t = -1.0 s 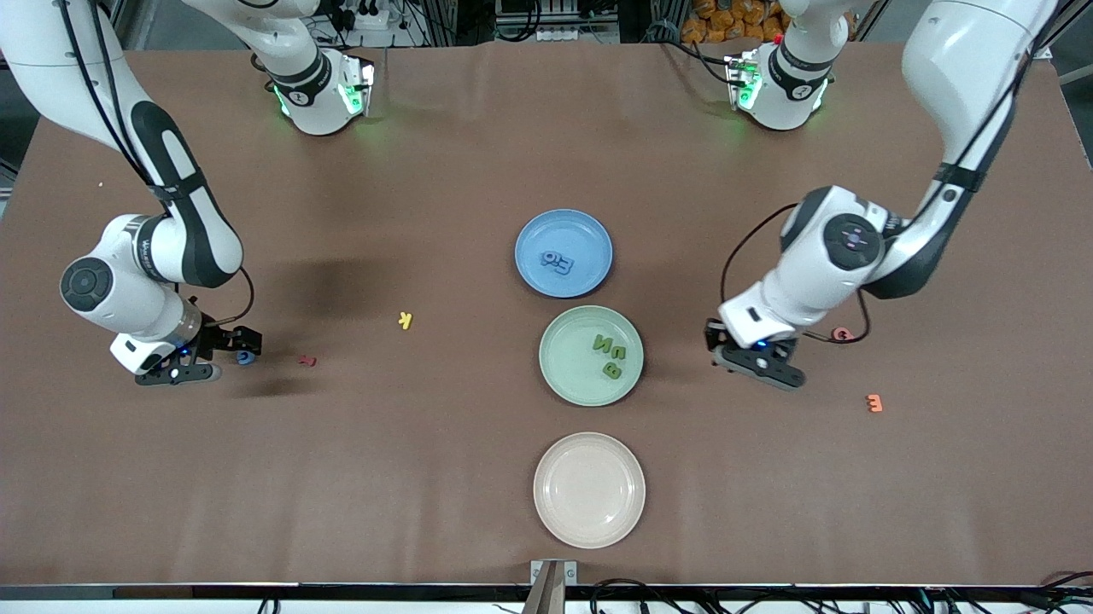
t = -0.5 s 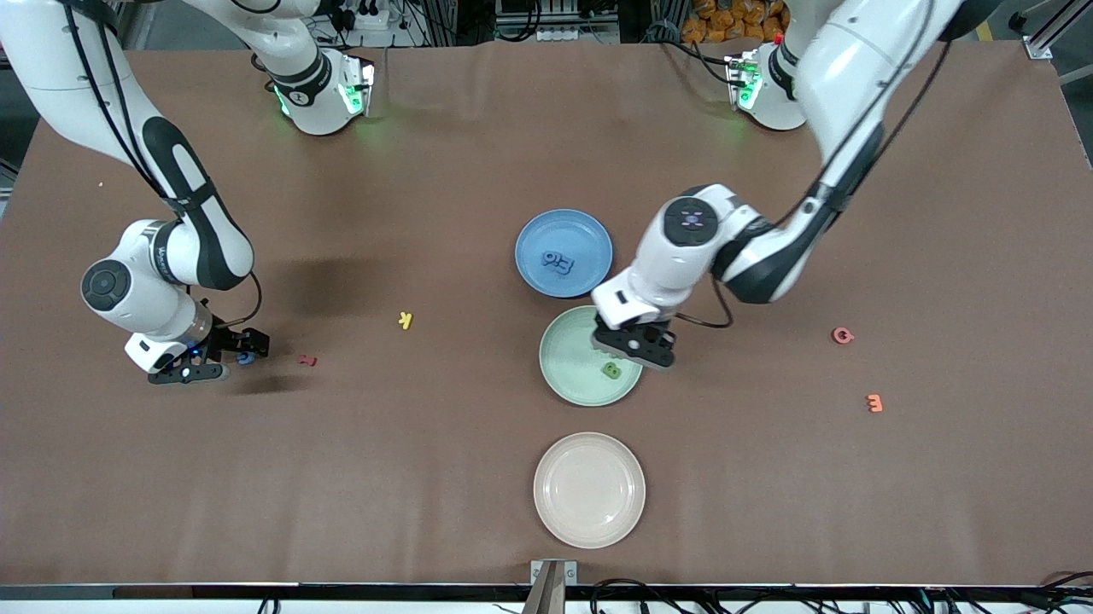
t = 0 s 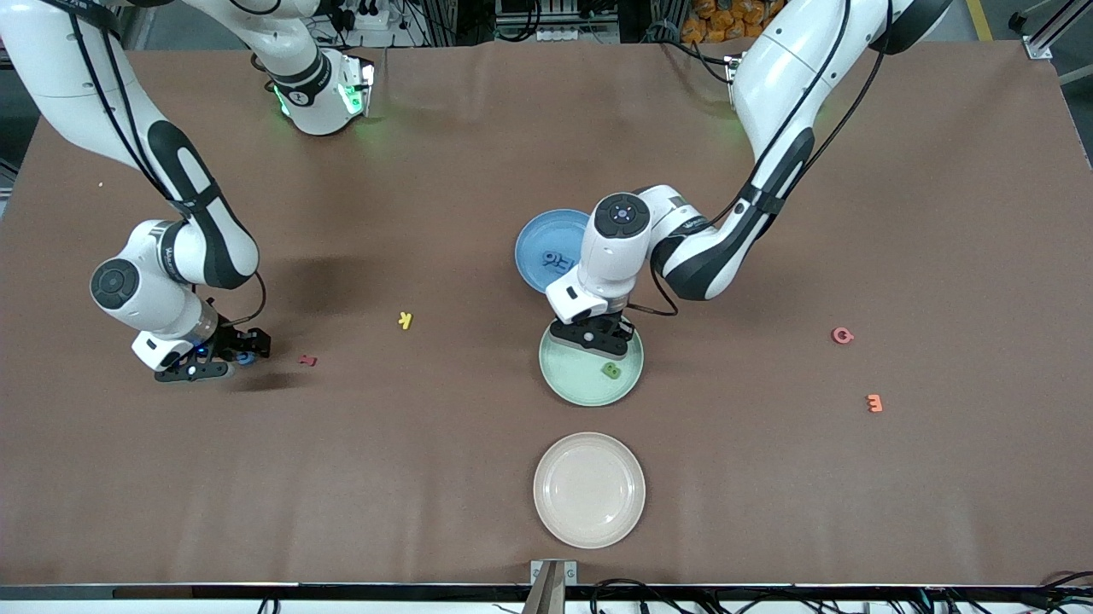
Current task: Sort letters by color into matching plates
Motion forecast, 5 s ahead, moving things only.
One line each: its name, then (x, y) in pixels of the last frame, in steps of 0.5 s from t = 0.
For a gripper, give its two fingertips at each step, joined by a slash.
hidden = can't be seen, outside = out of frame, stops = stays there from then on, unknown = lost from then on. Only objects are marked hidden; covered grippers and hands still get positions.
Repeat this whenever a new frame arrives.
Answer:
blue letter: (244, 356) (244, 356) (244, 356) hidden hidden hidden hidden hidden hidden hidden (546, 276)
robot's left gripper: (581, 343)/(594, 347) (570, 344)/(601, 353) (585, 368)/(634, 378) (629, 374)/(685, 385) (679, 362)/(741, 369) (770, 321)/(840, 323) (871, 307)/(941, 321) (923, 249)/(994, 267) (962, 191)/(1039, 206) (946, 173)/(1024, 189) (962, 161)/(1041, 175)
robot's right gripper: (229, 357)/(265, 353) (240, 358)/(258, 356) (241, 358)/(257, 356) (237, 355)/(254, 353) (259, 350)/(276, 347) (348, 339)/(365, 337) (438, 309)/(455, 306) (514, 282)/(531, 278) (543, 265)/(562, 261) (525, 270)/(567, 262) (460, 312)/(506, 307)

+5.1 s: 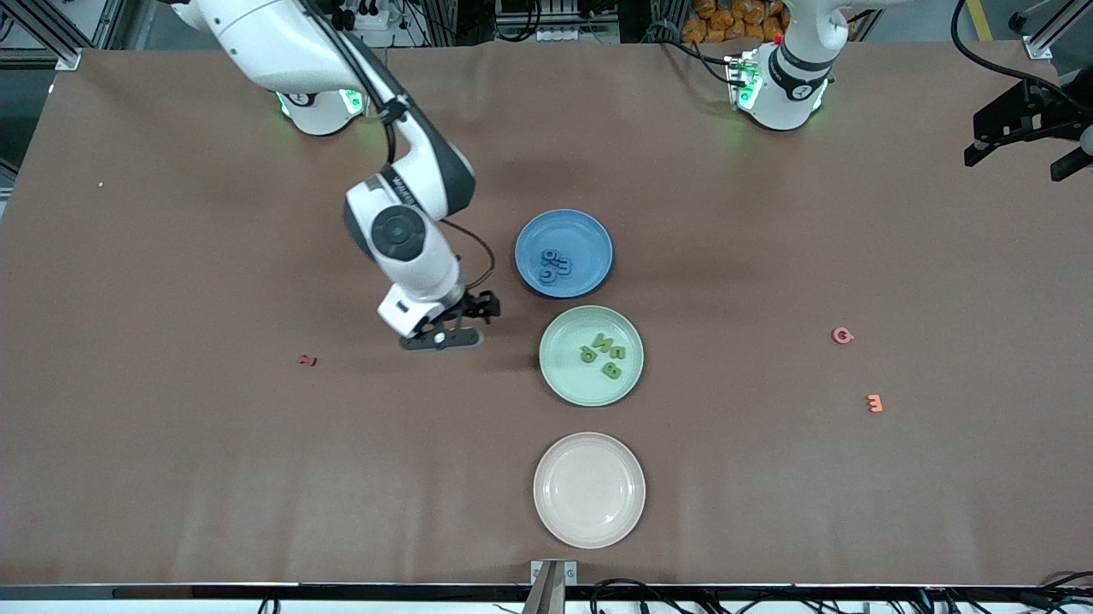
robot's left gripper: (966, 163)/(1046, 175) (962, 169)/(1041, 175) (955, 179)/(1032, 186) (954, 204)/(1031, 210) (949, 219)/(1024, 224) (967, 213)/(1043, 216) stops
robot's right gripper: (439, 323)/(486, 319) (322, 357)/(371, 356) (222, 375)/(274, 376) (144, 354)/(204, 354) (37, 308)/(116, 311) outside/(80, 252) (14, 234)/(98, 237) (50, 246)/(128, 249) (59, 250)/(135, 252) (62, 251)/(138, 253) (75, 254)/(146, 255)

